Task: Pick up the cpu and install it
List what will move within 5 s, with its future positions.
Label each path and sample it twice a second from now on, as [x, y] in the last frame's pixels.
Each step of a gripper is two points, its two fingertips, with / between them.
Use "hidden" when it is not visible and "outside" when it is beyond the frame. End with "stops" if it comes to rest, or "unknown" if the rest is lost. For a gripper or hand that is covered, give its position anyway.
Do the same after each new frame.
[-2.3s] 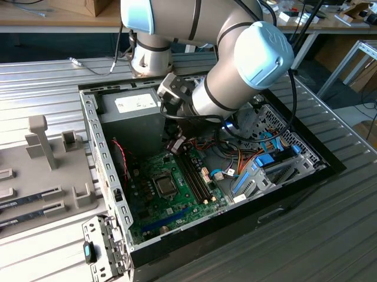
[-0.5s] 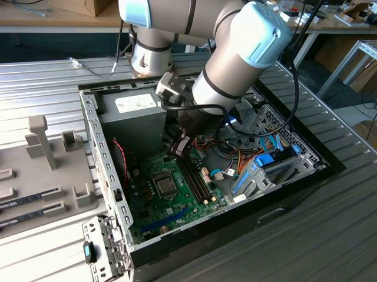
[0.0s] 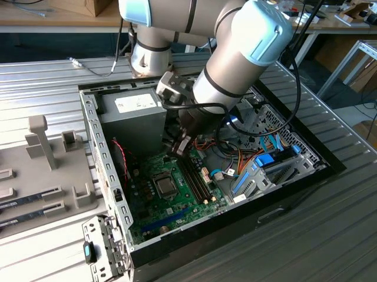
metal CPU socket lever: [171, 164] [171, 164] [171, 165] [171, 166] [172, 169] [173, 171] [174, 173] [174, 175] [174, 177] stops
gripper: [171, 154]/[171, 154] [172, 156]/[172, 157] [172, 159]/[172, 159] [172, 162]/[172, 162] [173, 166]/[173, 166] [174, 169]/[174, 169] [179, 174]/[179, 175] [180, 178]/[180, 178] [182, 181]/[182, 181] [182, 183]/[182, 184] [183, 185]/[183, 186]

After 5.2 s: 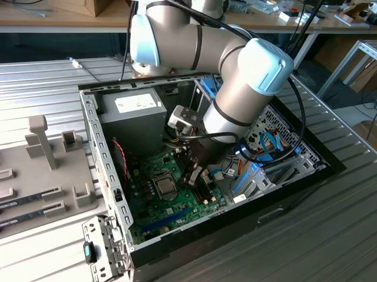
gripper: [183, 186]/[183, 186] [183, 188]/[183, 188] [183, 188]/[183, 188] [182, 188]/[181, 189] [180, 188]/[180, 189] [179, 188]/[179, 188] [179, 185]/[179, 185] [179, 177]/[179, 177] [178, 176]/[178, 176] [176, 176]/[176, 176] [173, 176]/[173, 176]

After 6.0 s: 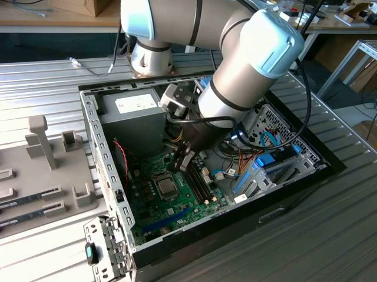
gripper: [174, 170]/[174, 170] [175, 166]/[175, 166] [176, 162]/[176, 162] [178, 162]/[178, 162] [179, 164]/[179, 165] [180, 167]/[180, 167] [180, 169]/[180, 170] [180, 171]/[180, 172] [181, 174]/[181, 174] [182, 176]/[182, 177] [182, 179]/[182, 179]

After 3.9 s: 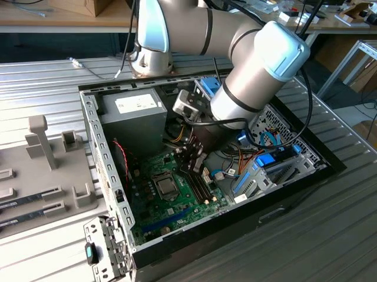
gripper: [181, 173]/[181, 174] [182, 176]/[182, 176] [182, 179]/[182, 179] [182, 181]/[181, 181] [181, 183]/[181, 183] [181, 185]/[181, 185] [183, 186]/[183, 187] stops

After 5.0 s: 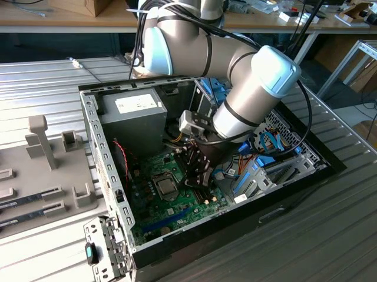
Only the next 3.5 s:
gripper: [185, 187]/[185, 188] [184, 188]/[184, 188] [182, 188]/[182, 188] [183, 186]/[183, 186] [185, 182]/[185, 182] [186, 176]/[186, 177] [187, 174]/[187, 175] [188, 173]/[188, 173]

